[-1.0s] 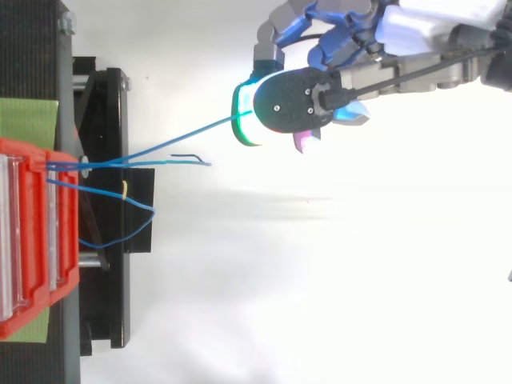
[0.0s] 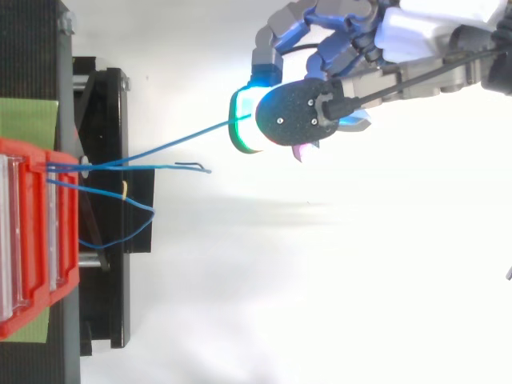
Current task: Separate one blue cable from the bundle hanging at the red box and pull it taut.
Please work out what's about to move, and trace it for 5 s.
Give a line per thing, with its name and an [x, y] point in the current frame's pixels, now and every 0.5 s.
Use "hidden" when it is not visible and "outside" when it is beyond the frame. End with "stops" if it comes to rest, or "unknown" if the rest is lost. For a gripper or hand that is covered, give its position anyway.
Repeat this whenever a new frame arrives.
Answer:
robot's hand: [339, 126] [340, 130] [338, 135] [336, 134] [332, 135] [333, 136] [334, 136] [337, 135] [335, 135] [333, 140] [331, 143]

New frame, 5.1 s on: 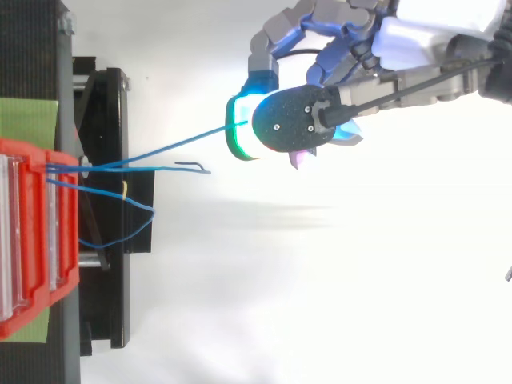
robot's hand: [332, 143] [328, 145] [327, 145] [328, 146] [325, 147] [324, 147] [323, 148] [320, 149] stops

